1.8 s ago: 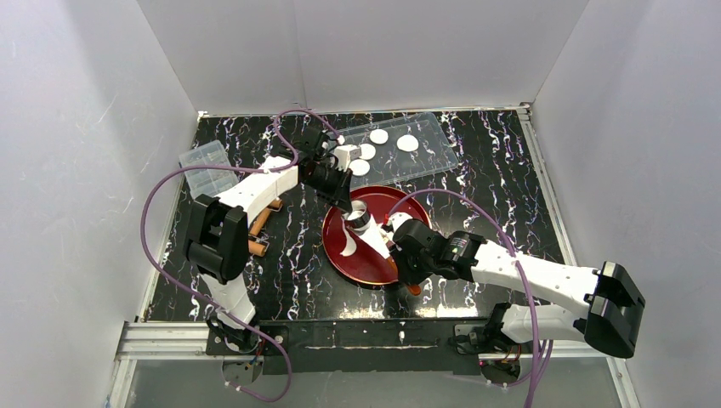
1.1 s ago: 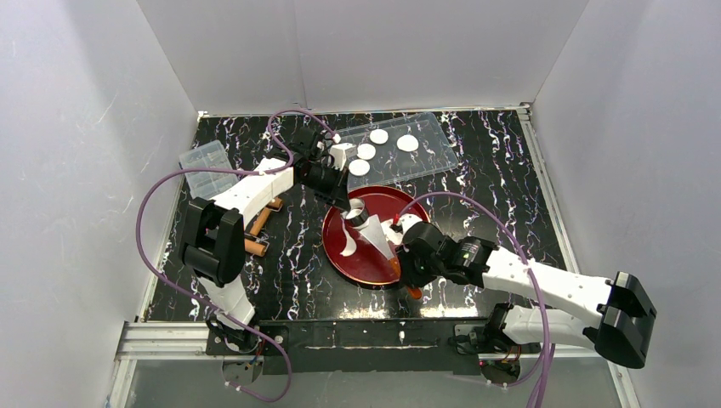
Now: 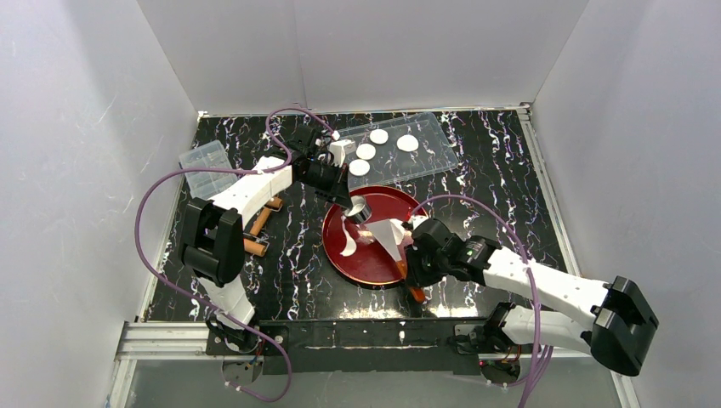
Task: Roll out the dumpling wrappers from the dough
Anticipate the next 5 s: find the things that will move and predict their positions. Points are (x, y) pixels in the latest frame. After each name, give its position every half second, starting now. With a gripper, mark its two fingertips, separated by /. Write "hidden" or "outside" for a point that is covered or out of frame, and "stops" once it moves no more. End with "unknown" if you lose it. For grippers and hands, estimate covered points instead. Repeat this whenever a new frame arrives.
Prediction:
metal ring cutter: (357, 210) (357, 210) (357, 210) (346, 200) (330, 188) (323, 182) stops
metal scraper with orange handle: (400, 260) (408, 257) (415, 255) (408, 272) (396, 281) (381, 275) (375, 251) (384, 238) (403, 244) (422, 251) (426, 258)
freshly cut dough wrapper: (357, 207) (357, 207) (357, 207) (345, 198) (329, 185) (322, 180) stops
curved dough scrap: (348, 240) (348, 240) (348, 240) (348, 240) (348, 240) (344, 238) (343, 221) (350, 202) (360, 195) (370, 187) (373, 185)
left gripper: (347, 207)/(353, 203) (347, 207)/(353, 203) (347, 206)/(353, 203) (336, 197)/(341, 193) (319, 186)/(324, 181) (311, 182)/(316, 176) stops
right gripper: (407, 283)/(416, 278) (416, 280)/(425, 276) (424, 278)/(433, 273) (418, 289)/(427, 283) (405, 293)/(413, 286) (390, 286)/(397, 279) (382, 264)/(390, 258) (392, 253)/(401, 247) (411, 261)/(420, 255) (431, 269)/(440, 263) (435, 273)/(444, 267)

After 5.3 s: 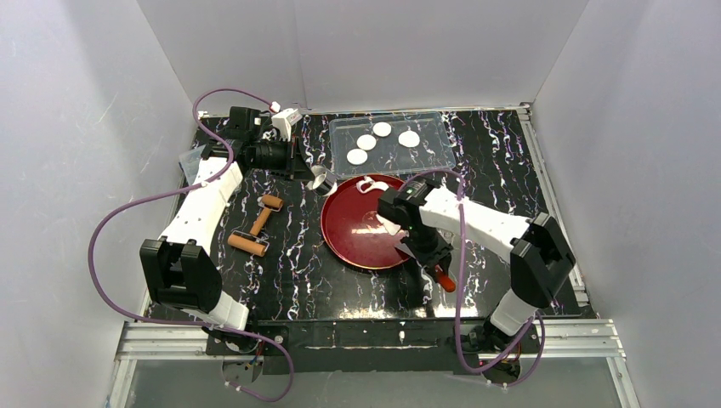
round red plate: (373, 222) (371, 214) (368, 207) stops
metal ring cutter: (322, 181) (321, 180) (321, 180) (321, 182) (335, 181) (346, 173) (355, 184) (353, 194) (324, 183) (294, 172) (293, 172)
metal scraper with orange handle: (426, 261) (416, 247) (412, 233) (410, 223) (408, 223) (407, 215) (412, 224) (415, 234) (410, 232) (406, 230) (404, 229)
freshly cut dough wrapper: (321, 179) (320, 178) (319, 179) (320, 181) (334, 180) (346, 172) (346, 195) (345, 219) stops
curved dough scrap: (373, 185) (366, 179) (353, 176) (341, 176) stops
left gripper: (311, 181)/(315, 176) (310, 181)/(315, 175) (309, 181)/(314, 175) (309, 182)/(314, 176) (324, 180)/(329, 175) (336, 170)/(341, 167) (344, 180)/(350, 177) (343, 190)/(349, 187) (317, 180)/(323, 178) (290, 171)/(297, 168) (299, 185)/(306, 183)
right gripper: (434, 275)/(443, 268) (423, 260)/(432, 253) (418, 247)/(427, 240) (416, 238)/(425, 232) (418, 239)/(427, 234) (419, 233)/(428, 227) (421, 242)/(430, 236) (423, 251)/(432, 245) (419, 249)/(428, 243) (416, 248)/(425, 241) (416, 245)/(424, 238)

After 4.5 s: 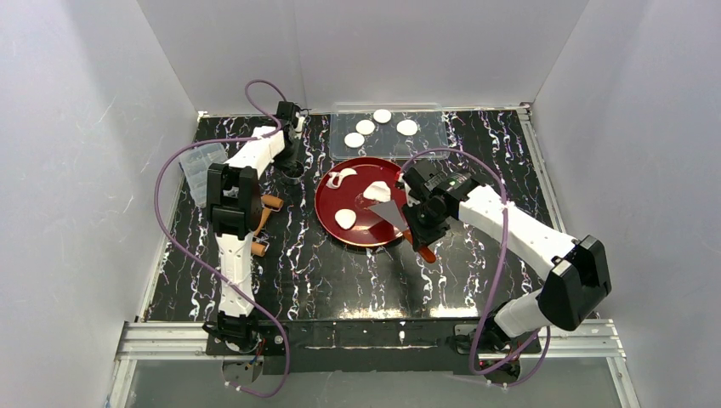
round red plate: (365, 202) (365, 202) (365, 202) (365, 202) (365, 203) (365, 207) (366, 210) (366, 213) stops
metal scraper with orange handle: (406, 230) (404, 229) (403, 228) (400, 227) (395, 225) (385, 230) (376, 235) (368, 237) (366, 236) (369, 232) (384, 212)
freshly cut dough wrapper: (345, 219) (345, 219) (345, 219) (344, 219) (341, 220) (336, 220) (331, 221) (328, 220) (327, 218) (332, 214) (348, 188)
left gripper: (290, 170)/(296, 168) (299, 186)/(307, 183) (309, 201)/(317, 198) (313, 210)/(321, 206) stops
right gripper: (416, 248)/(425, 241) (416, 245)/(424, 238) (417, 243)/(424, 235) (415, 240)/(422, 233) (411, 239)/(418, 231) (402, 243)/(409, 235) (393, 247)/(400, 239) (385, 250)/(392, 242) (381, 249)/(388, 241) (384, 247)/(390, 240) (397, 229)/(406, 222)

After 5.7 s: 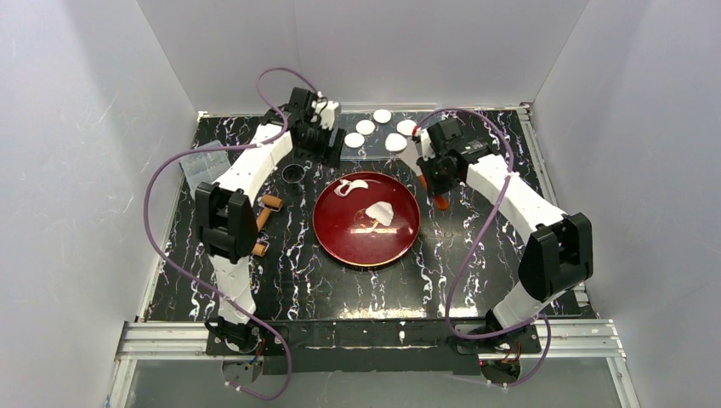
clear tray with dumpling wrappers: (389, 133) (389, 133) (389, 133) (387, 133) (385, 134) (387, 139) (390, 144) stops
metal scraper with orange handle: (424, 177) (446, 168) (447, 169) (447, 170) (447, 170) (447, 170) (437, 173) (418, 176) (408, 168) (408, 168) (419, 166)
freshly cut dough wrapper: (395, 142) (420, 129) (420, 134) (421, 135) (421, 135) (421, 136) (412, 145) (395, 158) hidden hidden hidden
left gripper: (326, 161)/(337, 165) (342, 164)/(352, 157) (341, 159)/(353, 153) (341, 168)/(352, 162) (341, 173)/(351, 167) (339, 176)/(349, 170) (338, 179)/(349, 174) (339, 181)/(349, 177) (339, 181)/(349, 177) (337, 183)/(347, 178) (333, 175)/(345, 171)
right gripper: (430, 194)/(439, 188) (447, 185)/(457, 182) (447, 186)/(456, 183) (447, 187)/(456, 183) (448, 186)/(457, 183) (448, 187)/(457, 183) (441, 189)/(450, 184) (427, 191)/(435, 184) (415, 181)/(422, 175) (415, 181)/(421, 174) (425, 177)/(431, 169)

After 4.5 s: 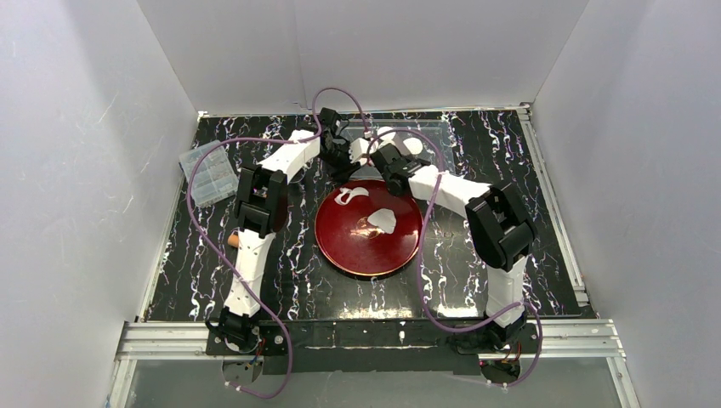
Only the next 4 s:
metal scraper with orange handle: (408, 168) (419, 166) (432, 162) (453, 146) (459, 174) (462, 213) (463, 234) stops
left gripper: (337, 183)/(347, 178) (333, 174)/(345, 171) (330, 167)/(344, 164) (330, 166)/(344, 164) (326, 163)/(338, 162) (320, 159)/(331, 161) (306, 169)/(319, 172) (285, 194)/(300, 196) (263, 220)/(282, 221)
right gripper: (415, 181)/(421, 174) (425, 177)/(431, 169) (437, 171)/(442, 163) (457, 158)/(463, 151) (460, 186)/(468, 182) (460, 226)/(468, 225) (461, 244)/(471, 246) (464, 238)/(477, 243) (466, 233)/(483, 239)

